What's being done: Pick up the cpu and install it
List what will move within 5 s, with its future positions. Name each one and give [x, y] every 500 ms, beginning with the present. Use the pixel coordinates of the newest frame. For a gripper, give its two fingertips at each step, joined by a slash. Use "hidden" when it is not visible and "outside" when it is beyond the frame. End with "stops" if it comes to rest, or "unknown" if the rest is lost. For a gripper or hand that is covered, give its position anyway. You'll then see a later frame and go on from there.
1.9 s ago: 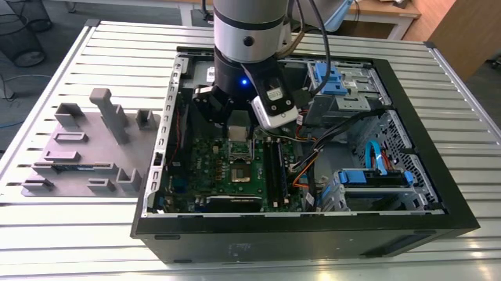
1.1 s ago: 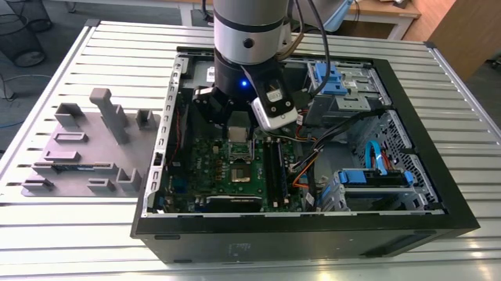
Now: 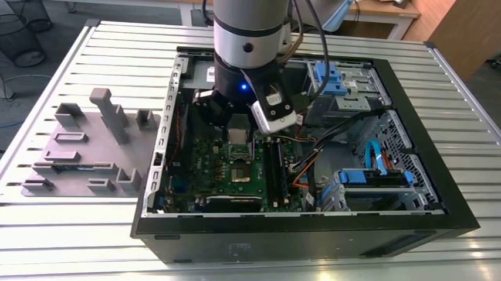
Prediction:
square silver CPU: [237, 137] [237, 139] [237, 141] [237, 143] [237, 146] [237, 148] [237, 149] [237, 151] [237, 152] [236, 155] [236, 157]
gripper: [251, 144]/[230, 144] [251, 147]/[230, 146] [250, 149]/[230, 149] [250, 151]/[230, 151] [250, 154]/[230, 153] [250, 155]/[230, 155] [250, 157]/[230, 157] [250, 159]/[230, 158] [250, 159]/[230, 159] [250, 162]/[230, 162] [249, 164]/[230, 164]

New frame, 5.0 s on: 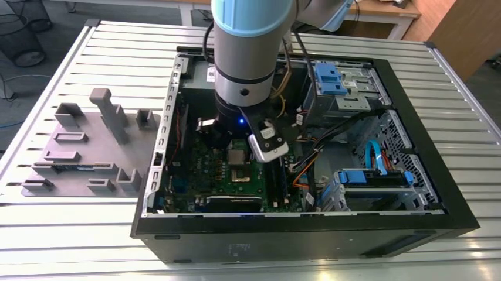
square silver CPU: [236, 157] [236, 158] [236, 158] [236, 158] [236, 158] [236, 161] [236, 163] [236, 166] [237, 168] [238, 170] [240, 171]
gripper: [249, 164]/[230, 164] [250, 164]/[231, 165] [250, 165]/[231, 165] [250, 165]/[231, 165] [250, 165]/[231, 165] [250, 167]/[231, 167] [250, 169]/[231, 170] [250, 173]/[231, 174] [250, 175]/[231, 176] [251, 177]/[232, 177] [253, 178]/[235, 178]

